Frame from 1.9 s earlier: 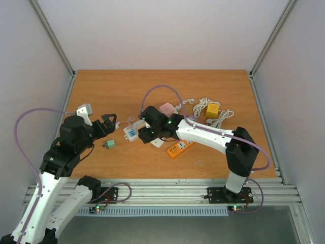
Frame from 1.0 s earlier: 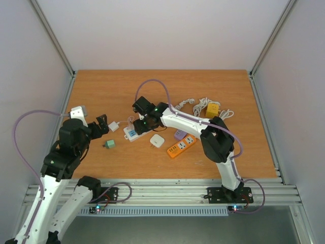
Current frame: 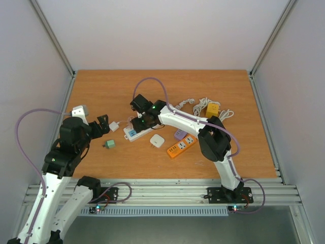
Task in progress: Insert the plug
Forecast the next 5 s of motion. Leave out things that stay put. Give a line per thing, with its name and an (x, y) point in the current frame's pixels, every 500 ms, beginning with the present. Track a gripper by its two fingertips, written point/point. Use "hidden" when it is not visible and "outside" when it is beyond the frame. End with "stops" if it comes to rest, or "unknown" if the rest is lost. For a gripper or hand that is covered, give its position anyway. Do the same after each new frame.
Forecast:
pink cube socket: (167, 110) (167, 110) (167, 110) (170, 110) (173, 110) (173, 110) (173, 110) (173, 111) (174, 111) (174, 111) hidden
robot's left gripper: (87, 121)/(107, 116) (87, 121)/(107, 116) (87, 121)/(107, 116) (87, 121)/(107, 116) (90, 121)/(109, 116) (119, 127)/(128, 120) (132, 124)/(136, 119) (129, 119)/(129, 119) (119, 119)/(127, 114) (108, 118)/(119, 110) (106, 121)/(120, 113)
robot's right gripper: (136, 131)/(143, 123) (137, 131)/(144, 123) (137, 132)/(144, 124) (139, 133)/(146, 125) (143, 133)/(150, 125) (142, 132)/(149, 125) (142, 132)/(150, 125) (142, 132)/(150, 124) (143, 132)/(150, 125) (143, 133)/(150, 125) (142, 129)/(153, 116)

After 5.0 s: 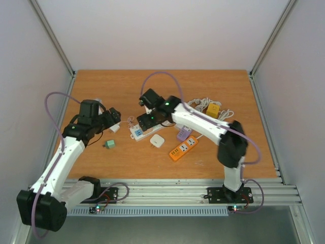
yellow cube socket: (213, 110) (213, 110) (213, 110) (213, 110) (210, 111) (196, 107) (181, 106) (169, 105) (156, 104) (148, 108) (147, 122)
robot's left gripper: (106, 121)/(120, 113) (114, 120)/(127, 115) (118, 116)/(131, 113) (115, 114)/(129, 113) (115, 114)/(129, 113) (121, 113)/(134, 113) (137, 113)/(146, 115) (140, 110)/(146, 109) (144, 107)/(145, 103) (144, 107)/(146, 104) (141, 123)/(147, 121)
robot's right gripper: (142, 129)/(153, 116) (181, 131)/(197, 124) (191, 125)/(208, 122) (202, 109)/(219, 108) (206, 112)/(217, 111) (203, 106)/(215, 106) (175, 113)/(182, 110) (160, 111)/(162, 108) (155, 111)/(155, 108) (154, 114)/(156, 110) (161, 127)/(167, 111)

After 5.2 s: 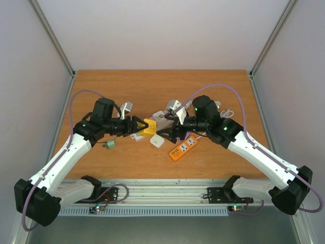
yellow cube socket: (147, 128) (148, 130) (147, 131) (147, 131) (156, 127) (182, 118) (193, 117) stops
robot's left gripper: (141, 128)/(148, 125) (143, 130)/(149, 129) (143, 131)/(149, 130) (143, 132)/(150, 130) (133, 127)/(145, 126) (105, 112)/(123, 112) (106, 114)/(125, 116) (108, 114)/(127, 115) (111, 114)/(129, 116) stops
robot's right gripper: (159, 136)/(162, 116) (151, 141)/(150, 122) (150, 141)/(148, 126) (148, 142)/(146, 127) (154, 141)/(153, 127) (183, 123)/(190, 114) (190, 122)/(196, 113) (197, 117)/(200, 108) (197, 119)/(200, 109) (194, 122)/(196, 112) (194, 123)/(196, 113)

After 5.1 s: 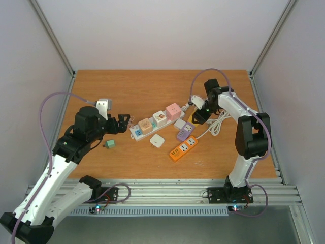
robot's right gripper: (194, 123)/(196, 113) (195, 124)/(197, 114) (195, 124)/(197, 114) (195, 123)/(197, 113) (197, 118)/(200, 108) (199, 124)/(204, 113) (198, 121)/(202, 110) (197, 117)/(201, 107) (198, 119)/(201, 110) (196, 118)/(199, 108) (196, 111)/(205, 96)

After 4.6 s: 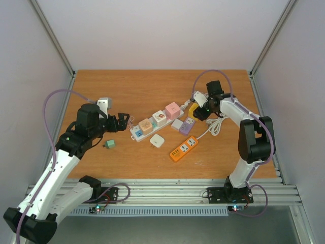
white rectangular plug adapter: (177, 125) (177, 125) (177, 125) hidden hidden hidden hidden hidden (162, 118) (152, 120) (148, 119)
robot's left gripper: (111, 115)/(129, 115) (110, 115)/(128, 115) (108, 114)/(126, 114) (107, 114)/(126, 114) (107, 114)/(125, 114) (106, 114)/(125, 114) (107, 114)/(125, 114) (110, 114)/(128, 115) (124, 120)/(138, 119) (140, 120)/(147, 114) (146, 119)/(148, 113)
robot's right gripper: (196, 117)/(200, 107) (197, 106)/(207, 91) (175, 110)/(190, 97) (171, 129)/(179, 121) (171, 130)/(180, 119) (172, 131)/(180, 119) (174, 131)/(179, 123) (170, 127)/(177, 120) (159, 121)/(166, 118) (153, 126)/(156, 123) (149, 123)/(149, 121)

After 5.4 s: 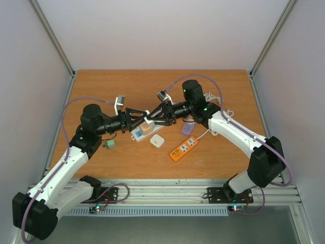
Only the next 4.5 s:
white rectangular plug adapter: (148, 117) (148, 119) (144, 119) (141, 117) (165, 114) (189, 116) (198, 121) (196, 118) (195, 119) (193, 120)
robot's left gripper: (145, 118)/(147, 114) (144, 120)/(146, 116) (137, 120)/(141, 115) (136, 120)/(140, 115) (128, 121)/(136, 114) (122, 120)/(133, 114) (119, 118)/(132, 114) stops
robot's right gripper: (149, 122)/(149, 121) (150, 124)/(153, 117) (147, 134)/(152, 119) (140, 125)/(144, 116) (153, 119)/(155, 114) (192, 121)/(194, 117) (199, 123)/(200, 119) (197, 120)/(197, 116) (196, 121)/(197, 117) (195, 123)/(195, 119)

